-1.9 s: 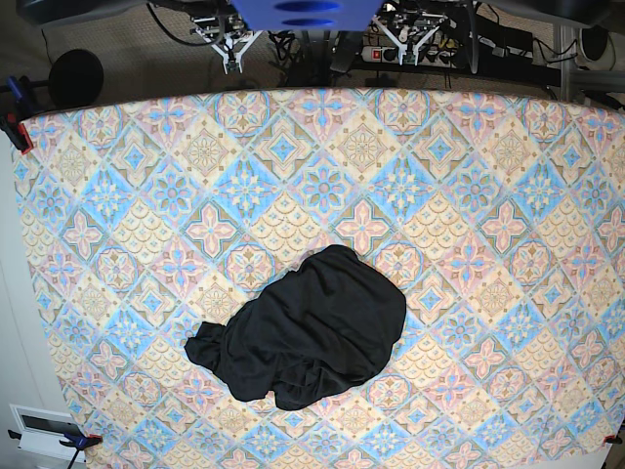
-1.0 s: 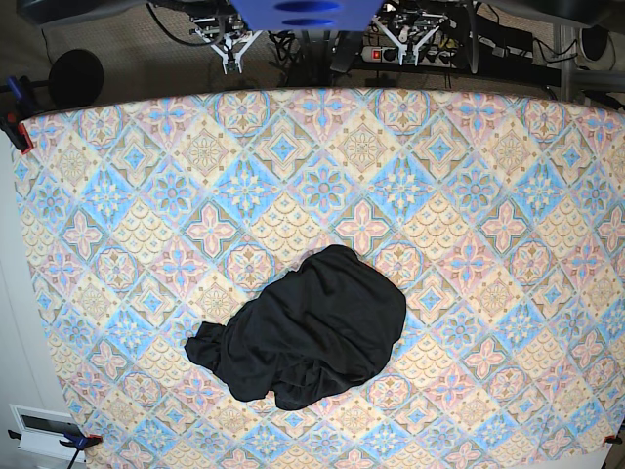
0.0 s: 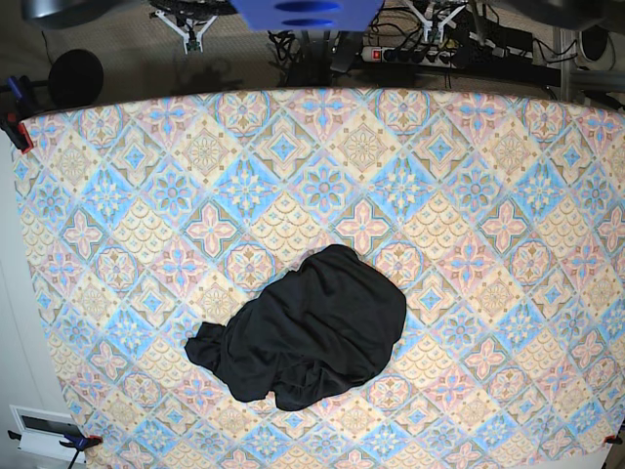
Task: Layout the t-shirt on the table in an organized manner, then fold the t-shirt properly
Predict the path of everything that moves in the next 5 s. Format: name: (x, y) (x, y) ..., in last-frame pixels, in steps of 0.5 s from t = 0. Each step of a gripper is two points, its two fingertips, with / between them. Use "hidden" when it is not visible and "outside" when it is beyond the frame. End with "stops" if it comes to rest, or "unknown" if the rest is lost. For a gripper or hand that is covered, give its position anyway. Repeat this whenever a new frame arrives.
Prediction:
black long-sleeved t-shirt: (308, 330) (308, 330) (308, 330) (308, 330) (308, 330) (308, 330) (308, 331) (309, 331) (349, 318) (434, 283) (471, 268)
robot's left gripper: (427, 7)/(427, 7) outside (470, 28)/(469, 28) (466, 77)/(465, 76) (461, 160)/(461, 160) (410, 247)/(404, 247) (355, 277)/(335, 276) (352, 274)/(352, 274) (469, 267)/(468, 267) outside outside/(623, 224)
robot's right gripper: (206, 10)/(206, 10) outside (154, 4)/(154, 4) (150, 58)/(149, 58) (149, 101)/(149, 101) (173, 138)/(173, 138) (180, 142)/(180, 142) (179, 145)/(179, 145) (180, 155)/(180, 155) (211, 170)/(209, 171) (222, 168)/(217, 169)

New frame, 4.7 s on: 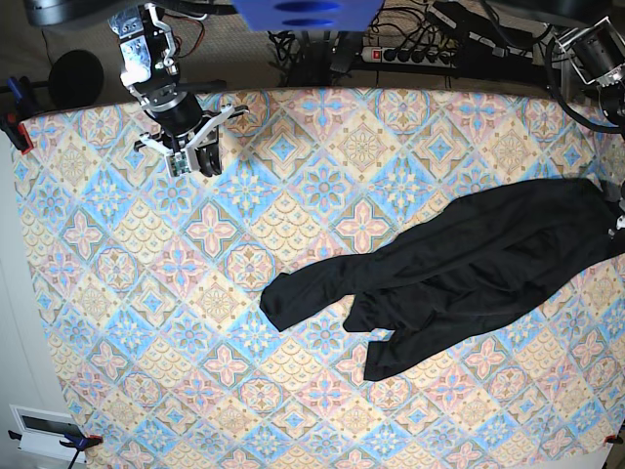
black long-sleeved t-shirt: (469, 269) (473, 268) (476, 268) (476, 268) (474, 268) (463, 254) (458, 238) stops
robot's left gripper: outside (607, 230)/(598, 237) (474, 254)/(453, 256) (460, 267)/(433, 268) (445, 263)/(441, 263) (401, 213)/(398, 212) (443, 142)/(441, 140) (519, 181)/(506, 179) (560, 181)/(548, 186) stops
robot's right gripper: (217, 168)/(212, 169) (221, 169)/(216, 170) (222, 167)/(217, 169) (222, 168)/(217, 169) (222, 168)/(217, 169) (221, 177)/(216, 178) (230, 177)/(225, 179) (271, 201)/(261, 206) (284, 214)/(269, 222) (324, 214)/(308, 223) (323, 219)/(321, 220)

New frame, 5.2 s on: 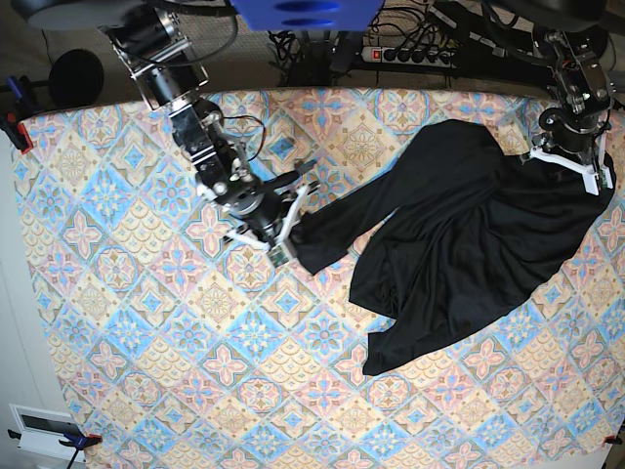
black long-sleeved t-shirt: (462, 239) (443, 262) (416, 278) (424, 268) (423, 270) (419, 272) (415, 274) (415, 274) (415, 274) (389, 281) (360, 297)
robot's left gripper: (560, 177)/(547, 182) (553, 178)/(540, 181) (543, 158)/(530, 161) (512, 169)/(497, 168) (471, 174)/(456, 168) (426, 176)/(426, 176) (292, 233)/(291, 233) (319, 267)/(310, 261) (374, 253)/(350, 236) (308, 261)/(306, 260) (282, 395)/(280, 394)
robot's right gripper: (301, 232)/(299, 233) (178, 347)/(176, 347) (121, 421)/(118, 420) (170, 354)/(154, 356) (214, 256)/(198, 262) (217, 204)/(201, 211) (233, 194)/(217, 201) (225, 200)/(209, 207) (228, 200)/(212, 207) (228, 201)/(212, 208) (231, 186)/(214, 193)

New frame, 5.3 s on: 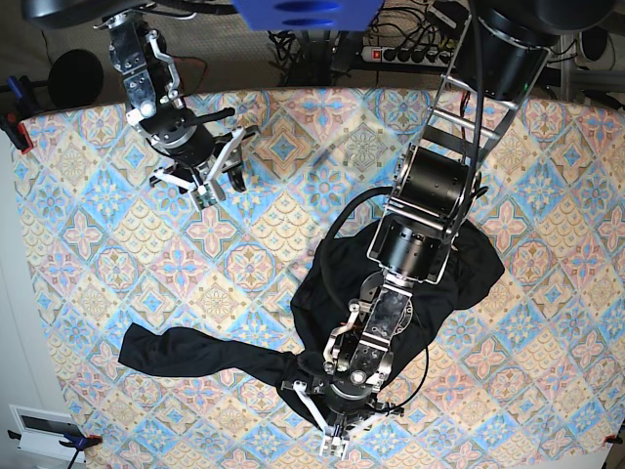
black long-sleeved t-shirt: (357, 308) (356, 309) (355, 309) (356, 309) (348, 310) (304, 306) (227, 289) (195, 272) (195, 270) (201, 260) (215, 248)
robot's left gripper: (316, 430)/(302, 426) (438, 361)/(413, 363) (527, 270)/(507, 277) (532, 260)/(512, 267) (530, 260)/(510, 266) (530, 259)/(509, 265) (486, 256)/(464, 260) (420, 296)/(398, 297) (386, 264)/(382, 263) (413, 182)/(411, 181) (472, 149)/(471, 149)
robot's right gripper: (238, 184)/(222, 191) (295, 198)/(273, 211) (318, 238)/(297, 247) (330, 248)/(310, 254) (331, 260)/(330, 261) (183, 299)/(182, 299) (20, 268)/(19, 268) (22, 260)/(21, 260) (36, 256)/(36, 256) (56, 246)/(56, 245) (53, 239)/(52, 238)

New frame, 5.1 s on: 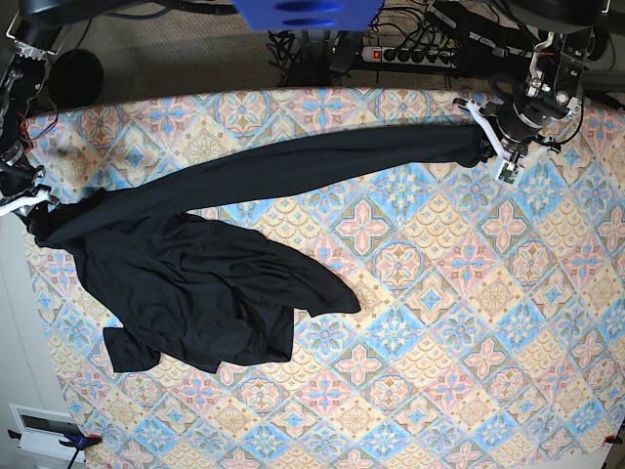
black long-sleeved t-shirt: (219, 245) (217, 249) (214, 249) (218, 233) (220, 216) stops
robot's left gripper: (478, 153)/(477, 152) (484, 155)/(483, 155) (510, 195)/(509, 194) (498, 171)/(497, 170) (492, 141)/(478, 132) (510, 222)/(489, 218) (408, 297)/(389, 295) (360, 305)/(341, 301) (369, 306)/(368, 306) (433, 296)/(431, 296) (363, 297)/(344, 299)
robot's right gripper: (49, 231)/(48, 231) (46, 206)/(45, 206) (31, 205)/(30, 205) (47, 173)/(46, 173) (46, 173)/(45, 173) (42, 161)/(41, 160) (40, 163)/(39, 163) (40, 163)/(40, 163) (44, 160)/(43, 159) (44, 165)/(43, 165) (53, 165)/(52, 165)

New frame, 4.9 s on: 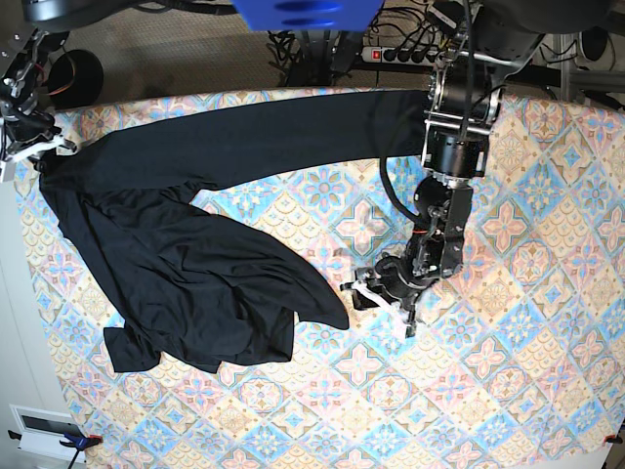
black long-sleeved t-shirt: (218, 214) (218, 214) (223, 216) (252, 220) (282, 212) (282, 211) (281, 210) (281, 209) (288, 214) (295, 214) (300, 211)
robot's left gripper: (374, 305)/(354, 306) (336, 308)/(317, 311) (339, 325)/(338, 325) (457, 311)/(456, 311) (525, 223)/(524, 224) (539, 230)/(520, 234) (429, 320)/(411, 324) (388, 317)/(370, 322) (404, 351)/(403, 351) (521, 377)/(520, 377) (578, 372)/(568, 379)

